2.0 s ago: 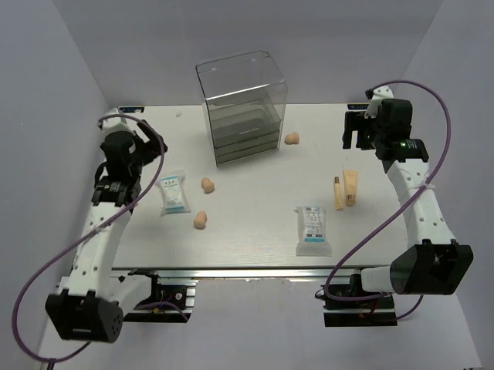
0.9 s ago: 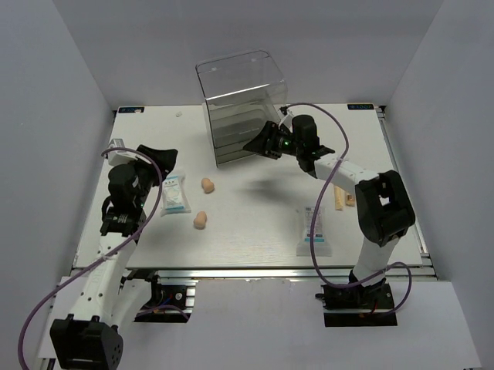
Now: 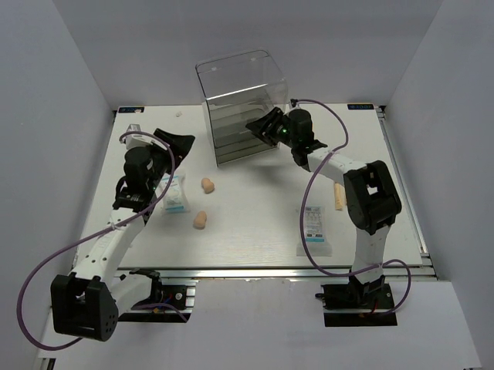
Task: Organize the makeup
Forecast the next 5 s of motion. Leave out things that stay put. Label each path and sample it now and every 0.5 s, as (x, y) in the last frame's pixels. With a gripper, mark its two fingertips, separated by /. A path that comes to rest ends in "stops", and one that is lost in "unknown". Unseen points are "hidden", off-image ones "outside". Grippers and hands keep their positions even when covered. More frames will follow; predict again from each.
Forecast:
robot's left gripper: (181, 151)/(193, 137) (188, 145)/(199, 133) (195, 142)/(205, 133) (206, 142)/(217, 134) (204, 139)/(214, 131) (204, 140)/(215, 132) (205, 140)/(216, 132) (206, 142)/(217, 133) stops
robot's right gripper: (247, 126)/(252, 131) (246, 126)/(250, 130) (248, 127)/(248, 127) (253, 128)/(254, 129) (250, 118)/(251, 121) (248, 119)/(250, 123) (246, 120)/(248, 124) (246, 126)/(247, 130) (245, 125)/(246, 126) (246, 127)/(246, 127) (250, 125)/(250, 125)

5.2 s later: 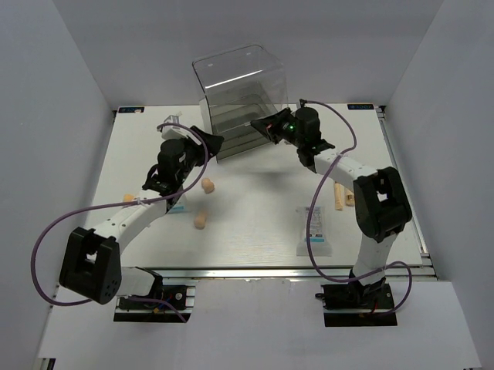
white and blue cotton pad packet: (313, 230) (313, 230) (313, 230) (313, 230) (313, 230) (313, 230) (313, 229) (299, 204) (276, 165) (255, 132) (241, 107)
robot's left gripper: (209, 145)/(222, 137) (218, 126)/(230, 119) (228, 121)/(234, 116) (227, 105)/(232, 102) (218, 86)/(222, 81) (217, 84)/(220, 79) (218, 83)/(220, 78) (219, 83)/(221, 78) (219, 80)/(221, 75) stops
robot's right gripper: (251, 123)/(251, 123) (254, 119)/(254, 119) (254, 119)/(254, 120) (262, 123)/(265, 129) (281, 161)/(286, 148) (309, 206)/(310, 189) (309, 222)/(308, 206) (302, 207)/(302, 205) (282, 151)/(284, 149) (272, 97)/(275, 95) (252, 101)/(255, 99)

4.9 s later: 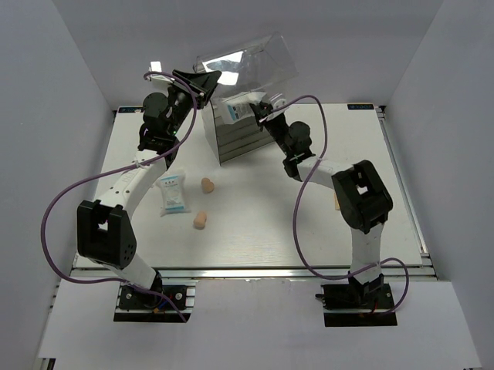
white and blue cotton pad packet: (173, 193) (173, 193) (173, 193) (173, 193) (173, 193) (172, 193) (171, 191) (176, 186) (200, 174) (224, 162) (257, 139)
robot's left gripper: (219, 78)/(220, 72) (219, 78)/(221, 72) (221, 79)/(222, 72) (222, 79)/(223, 72) (225, 81)/(225, 75) (227, 86)/(228, 79) (227, 86)/(228, 79) (227, 86)/(228, 79) (229, 87)/(229, 81) (229, 87)/(230, 80) (231, 81)/(231, 74)
robot's right gripper: (253, 102)/(256, 100) (242, 96)/(256, 86) (247, 141)/(256, 127) (204, 208)/(203, 186) (176, 203)/(192, 196) (167, 203)/(184, 199) (170, 195)/(183, 192) (175, 194)/(175, 194) (182, 195)/(182, 195) (235, 175)/(235, 175) (270, 145)/(270, 145)

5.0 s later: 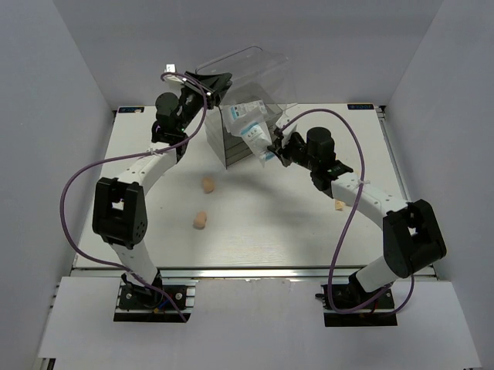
white and blue cotton pad packet: (257, 140) (262, 136) (263, 121) (263, 112) (254, 117) (248, 118) (244, 115) (240, 112) stops
robot's left gripper: (231, 81)/(230, 74) (236, 87)/(237, 80) (239, 102)/(242, 95) (252, 99)/(252, 99) (253, 87)/(253, 87) (253, 82)/(253, 82) (253, 82)/(253, 82) (252, 86)/(252, 86) (239, 144)/(252, 131) (218, 177)/(218, 177) (203, 145)/(223, 138)
robot's right gripper: (269, 146)/(269, 146) (275, 142)/(275, 142) (276, 132)/(276, 132) (277, 124)/(277, 124) (273, 126)/(273, 126) (259, 103)/(259, 103) (247, 111)/(252, 96) (272, 113)/(278, 102) (304, 146)/(305, 146) (292, 159)/(306, 139) (265, 153)/(272, 157)

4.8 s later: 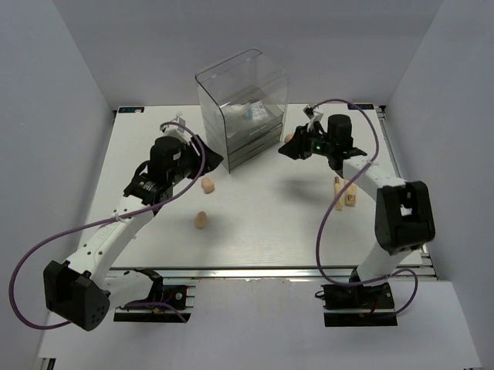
robot's left gripper: (209, 162)/(222, 157) (202, 145)/(222, 138) (195, 148)/(216, 140) (201, 151)/(212, 146) (199, 155)/(214, 147) (198, 172)/(216, 164) (192, 181)/(210, 173) (197, 189)/(213, 177) (204, 180)/(217, 167) (202, 192)/(211, 184) (210, 181)/(210, 181)
robot's right gripper: (278, 150)/(283, 148) (251, 138)/(257, 145) (251, 136)/(255, 142) (252, 137)/(252, 138) (263, 147)/(263, 147) (268, 159)/(274, 167) (273, 175)/(284, 177) (308, 169)/(311, 167) (309, 169)/(314, 167) (313, 165)/(317, 164) (311, 171)/(316, 169)

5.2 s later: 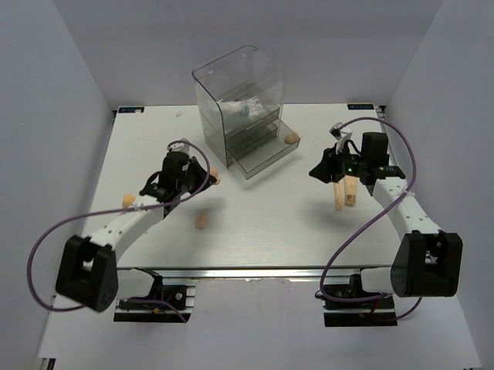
beige makeup sponge: (214, 177) (246, 150) (258, 145) (256, 161) (252, 165) stops
beige makeup sponge: (292, 139) (292, 139) (292, 139) (292, 139) (292, 139) (292, 139) (292, 139) (292, 139) (296, 136) (314, 116) (280, 140)
robot's left gripper: (214, 179)/(214, 179) (242, 158)/(242, 158) (257, 149)/(258, 149) (247, 146)/(260, 151) (238, 132)/(256, 134) (193, 171)/(213, 159) (192, 177)/(211, 164) (190, 181)/(208, 166) (188, 187)/(206, 171) (183, 197)/(203, 182) (181, 197)/(201, 183)
robot's right gripper: (309, 173)/(314, 169) (309, 175)/(313, 172) (314, 177)/(319, 174) (315, 171)/(323, 167) (315, 133)/(323, 129) (298, 129)/(308, 132) (292, 134)/(301, 136) (292, 137)/(299, 139) (296, 136)/(297, 136) (317, 112)/(318, 112) (280, 138)/(282, 136)

